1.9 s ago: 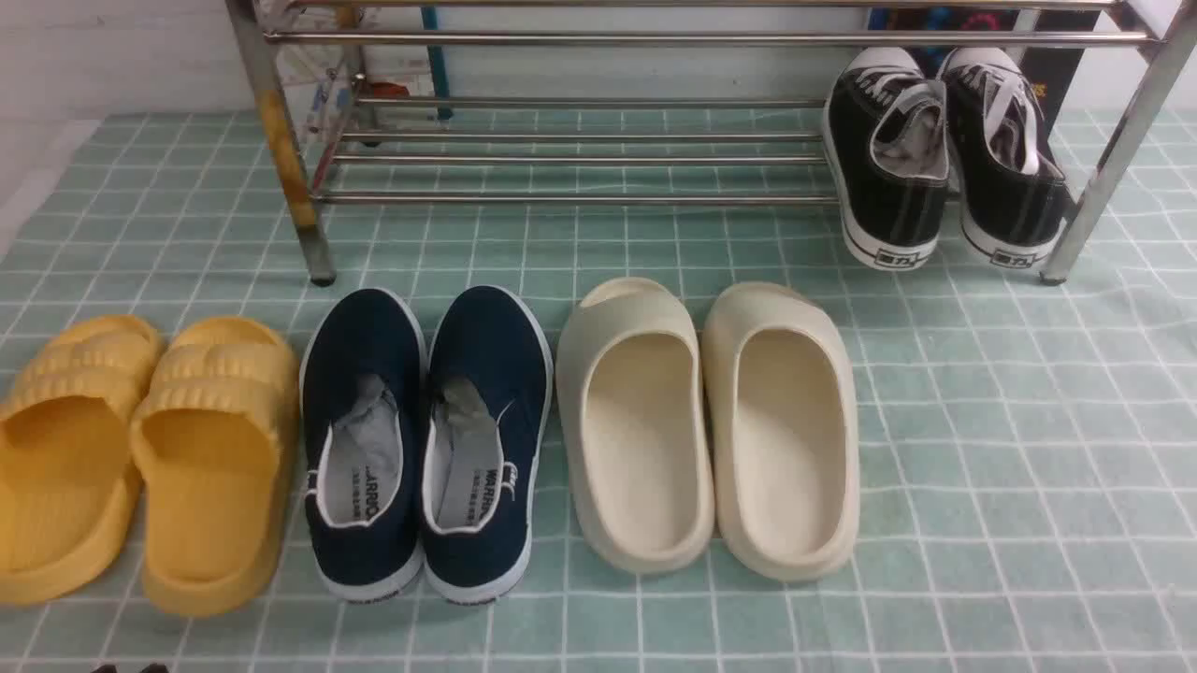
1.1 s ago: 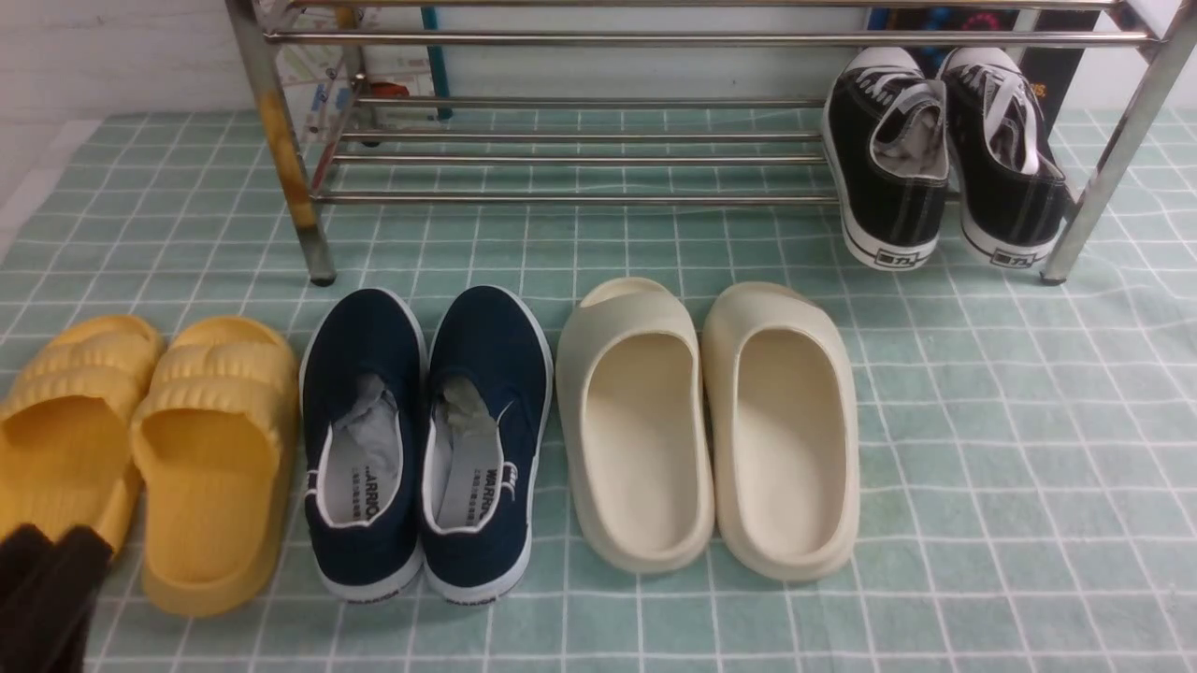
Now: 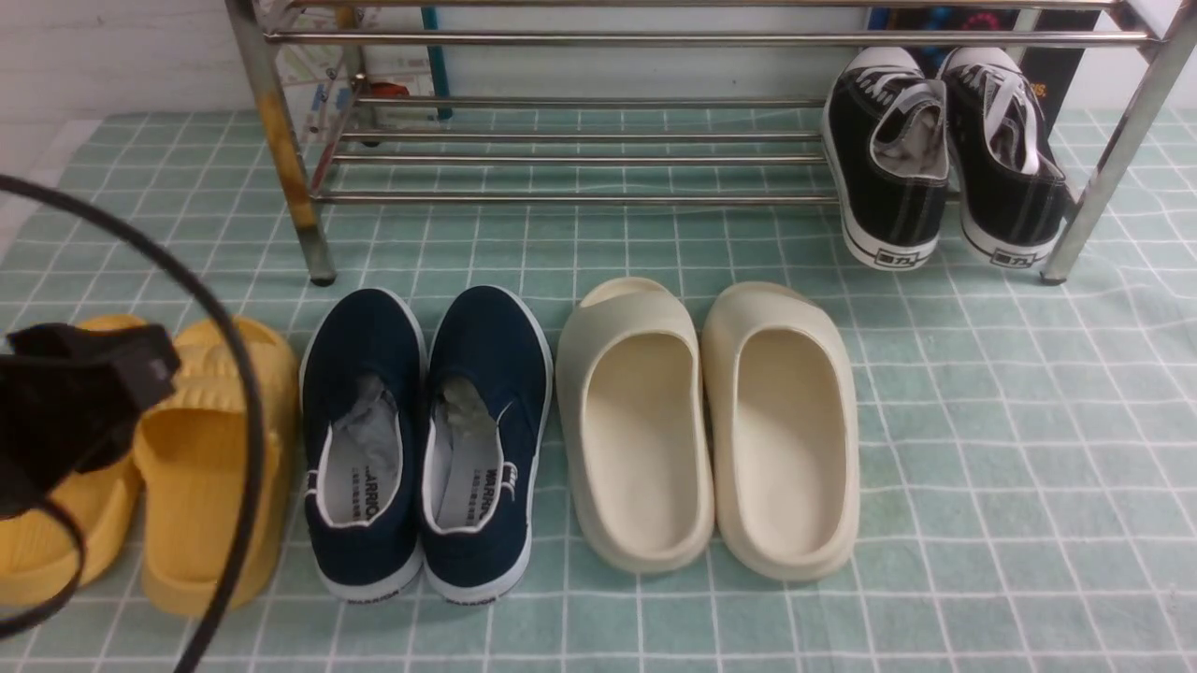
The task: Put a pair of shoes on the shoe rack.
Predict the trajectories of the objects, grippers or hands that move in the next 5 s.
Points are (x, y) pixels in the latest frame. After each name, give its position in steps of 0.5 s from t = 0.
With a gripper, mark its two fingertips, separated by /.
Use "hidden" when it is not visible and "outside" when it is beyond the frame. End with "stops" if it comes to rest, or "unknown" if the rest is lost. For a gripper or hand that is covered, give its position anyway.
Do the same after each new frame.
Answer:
navy slip-on shoe: (365, 443) (365, 443) (365, 443) (353, 437) (371, 323) (389, 208) (401, 162) (409, 159) (419, 147) stops
robot's left gripper: (122, 353)/(166, 337) (368, 421)/(368, 421) (299, 471)/(353, 463) (316, 457)/(321, 456) (364, 259)/(369, 259) (392, 184)/(396, 183) (379, 177)/(383, 177) (390, 161)/(393, 160) (386, 144)/(423, 135) (369, 80)/(420, 70) (445, 254)/(445, 254)

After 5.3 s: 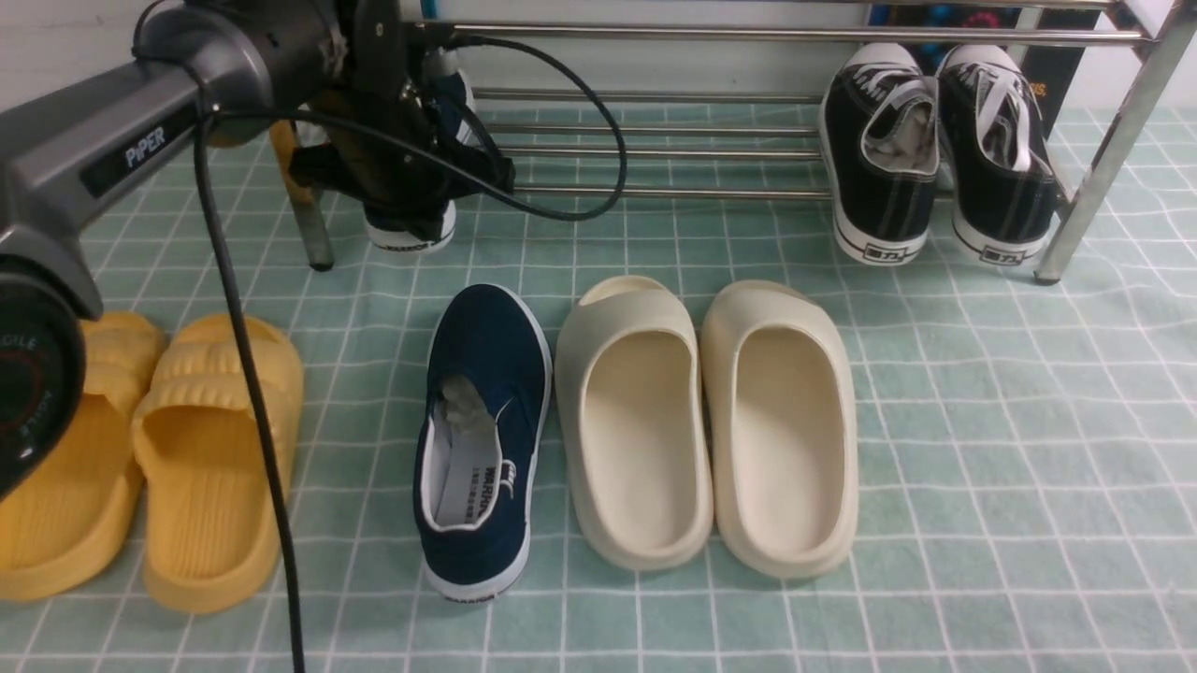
navy slip-on shoe: (417, 146) (408, 144) (398, 143) (391, 142) stops
navy slip-on shoe: (483, 443) (483, 443) (483, 443) (486, 424) (500, 330) (515, 236) (526, 159) (518, 150) stops
robot's left gripper: (455, 225)/(455, 225) (421, 172)/(422, 172) (385, 292)/(385, 292) (405, 469)/(442, 459) (455, 463)/(457, 463) (478, 211)/(481, 211) (512, 153)/(514, 153) (493, 148)/(507, 145) (465, 128)/(516, 116) (457, 94)/(480, 92) (509, 260)/(523, 259)

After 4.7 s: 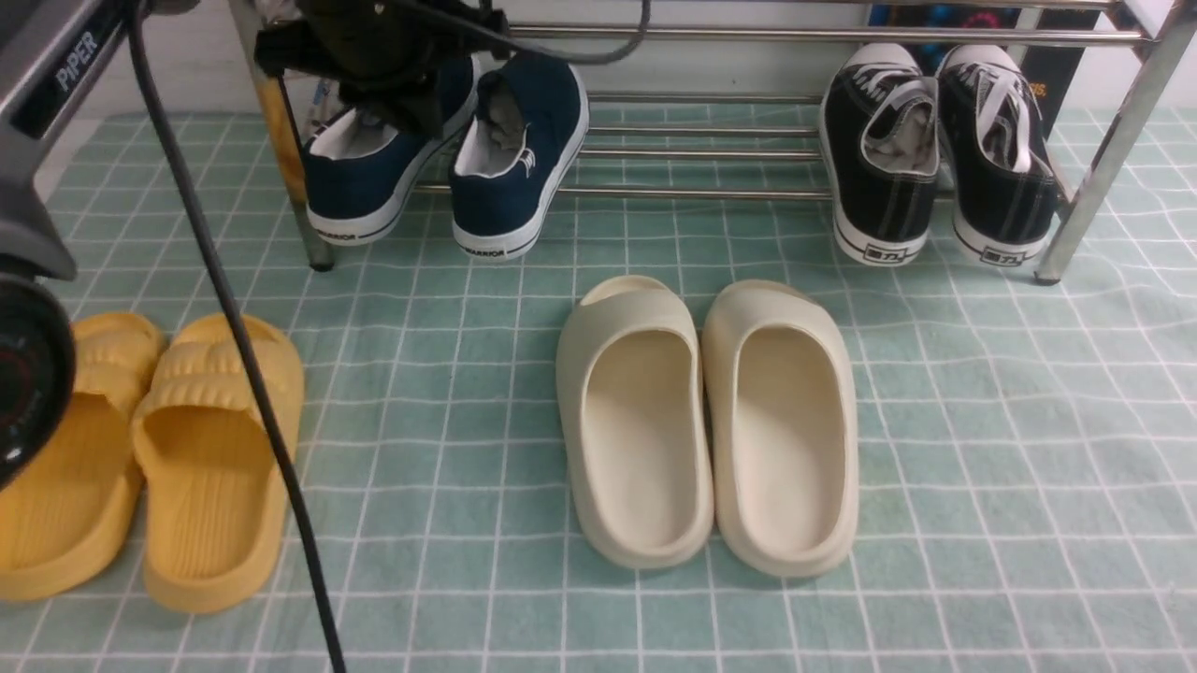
robot's left gripper: (450, 126)/(466, 125) (528, 238)/(538, 237) (507, 204)/(508, 204) (318, 202)/(318, 202) (377, 197)/(377, 197) (290, 128)/(291, 128) (132, 244)/(132, 244) outside (70, 619)/(70, 619) outside outside

